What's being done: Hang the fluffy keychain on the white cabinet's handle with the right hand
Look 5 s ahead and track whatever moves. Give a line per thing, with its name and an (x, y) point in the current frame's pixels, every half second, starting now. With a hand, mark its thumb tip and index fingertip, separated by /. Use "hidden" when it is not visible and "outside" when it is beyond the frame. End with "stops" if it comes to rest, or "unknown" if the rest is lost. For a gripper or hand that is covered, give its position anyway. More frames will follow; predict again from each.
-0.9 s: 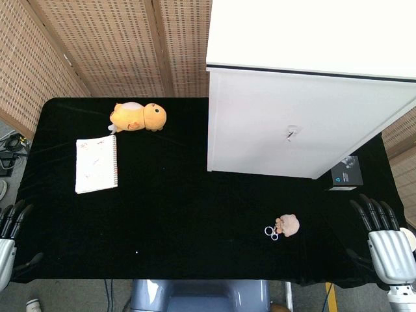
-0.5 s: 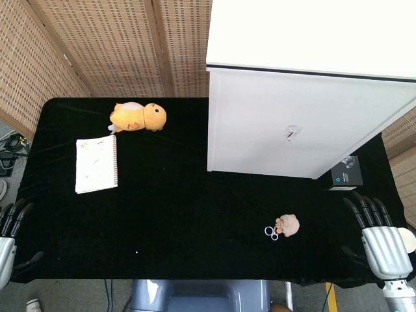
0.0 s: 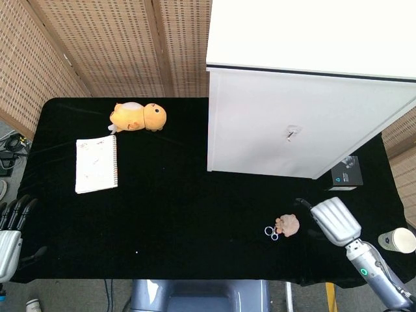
fluffy pink keychain: (285, 226) (285, 226) (285, 226) (285, 226) (285, 226) (285, 226) (285, 226) (285, 226) (278, 224) (260, 223) (271, 206)
left robot hand: (46, 248)/(36, 200) (47, 244)/(38, 196) (47, 244)/(40, 196) (49, 244)/(42, 196) (50, 244)/(43, 197) (50, 245)/(44, 197) (51, 244)/(44, 197) (50, 244)/(44, 197) (51, 245)/(45, 197) (53, 246)/(48, 198) (54, 247)/(49, 199)
right robot hand: (308, 231)/(294, 203) (276, 229)/(269, 215) (270, 230)/(262, 220) (267, 231)/(262, 224) (268, 229)/(265, 224) (268, 229)/(265, 224) (266, 230)/(264, 225) (266, 230)/(264, 226) (264, 227)/(261, 222) (259, 217)/(256, 210) (271, 195)/(268, 188)

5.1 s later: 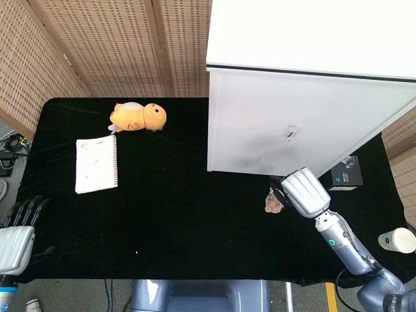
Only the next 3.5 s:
fluffy pink keychain: (274, 202) (297, 171) (282, 164) (279, 158) (282, 156) (285, 152) (279, 155) (279, 154)
right robot hand: (274, 190)/(272, 183) (298, 157)/(295, 149) (298, 148)/(295, 139) (293, 143)/(290, 134) (292, 140)/(289, 131) (293, 136)/(290, 127) (296, 144)/(294, 123) (318, 167)/(325, 159)

